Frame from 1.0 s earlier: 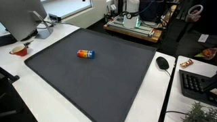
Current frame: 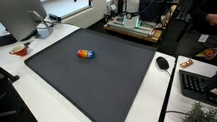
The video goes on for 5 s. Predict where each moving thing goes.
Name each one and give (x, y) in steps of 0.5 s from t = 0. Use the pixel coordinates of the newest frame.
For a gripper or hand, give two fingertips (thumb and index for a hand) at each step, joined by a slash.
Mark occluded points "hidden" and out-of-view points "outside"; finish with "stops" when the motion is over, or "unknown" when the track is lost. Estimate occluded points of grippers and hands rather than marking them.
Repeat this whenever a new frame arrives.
white VR controller: hidden hidden hidden (212, 23) (214, 26) (214, 25) (210, 29) (209, 30) stops
human hand: (215, 16)/(216, 20) outside outside (209, 21)/(211, 26) (212, 24)/(213, 29) (213, 22)/(214, 28) (208, 26)/(209, 31) (207, 27)/(207, 32) stops
gripper: (75, 0)/(88, 5) (86, 13)/(100, 15) (92, 26)/(104, 24) (93, 28)/(104, 26) (94, 39)/(102, 33) (95, 48)/(100, 40) (96, 51)/(101, 43) (92, 54)/(96, 45) (90, 56)/(94, 48) (90, 57)/(94, 49) (89, 58)/(93, 50)

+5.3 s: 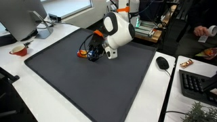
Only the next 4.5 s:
blue and orange canister: (86, 54) (86, 55) (85, 54) (84, 51) (83, 50) (83, 50) (83, 50) (83, 51) (84, 53) (85, 55)
white VR controller: (208, 32) (209, 30) (209, 26) (209, 23) (209, 23) (209, 24) (208, 25) (206, 29) (207, 28) (212, 20)
human hand: (206, 29)/(208, 34) (207, 27)/(208, 33) (208, 23)/(208, 28) (208, 20)/(207, 27) (208, 19)/(206, 27) (207, 20)/(206, 28) (206, 21)/(205, 29) (203, 25)/(202, 32) (205, 25)/(204, 31) (211, 17)/(212, 23)
gripper: (89, 59)/(93, 51) (89, 59)/(91, 54) (89, 59)/(91, 53) (87, 56)/(90, 50) (87, 55)/(90, 50) (87, 55)/(90, 50) (87, 55)/(90, 50) (87, 56)/(90, 50) (88, 59)/(90, 53) (89, 61)/(93, 53)

